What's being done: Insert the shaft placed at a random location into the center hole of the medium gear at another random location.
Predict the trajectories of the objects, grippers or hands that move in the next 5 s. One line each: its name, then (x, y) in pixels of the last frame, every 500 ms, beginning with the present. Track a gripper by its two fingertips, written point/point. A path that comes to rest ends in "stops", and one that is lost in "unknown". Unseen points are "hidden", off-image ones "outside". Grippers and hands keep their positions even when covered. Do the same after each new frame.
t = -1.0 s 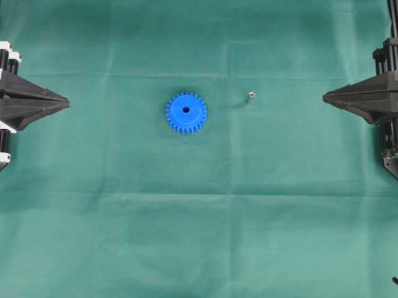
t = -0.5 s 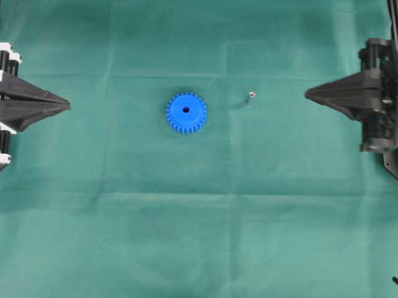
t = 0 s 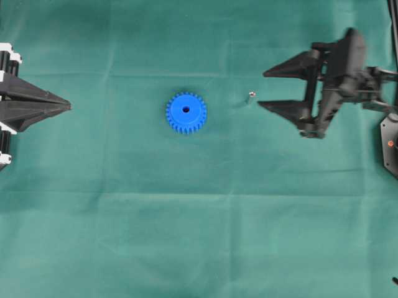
small metal shaft: (251, 98) (250, 99) (250, 99) (249, 97) (250, 89) (235, 90) (196, 99) (185, 99) (184, 103) (184, 106) (185, 109)
robot's right gripper: (254, 106)/(261, 70) (241, 110)/(249, 79) (243, 103)/(248, 87) (244, 96)/(245, 91) (246, 84)/(247, 78) (233, 87)/(234, 81) (186, 95)/(187, 89) (179, 96)/(180, 90) (178, 101)/(179, 95) (177, 103)/(178, 98) (178, 105)/(179, 100)

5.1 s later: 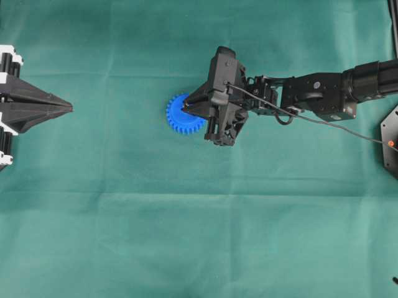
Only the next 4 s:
robot's right gripper: (178, 106)/(179, 100) (178, 107)/(179, 102) (177, 110)/(179, 99) (175, 122)/(181, 89) (173, 115)/(179, 79) (173, 109)/(179, 72) (206, 109)/(212, 71) (256, 108)/(261, 67) (273, 108)/(278, 66)

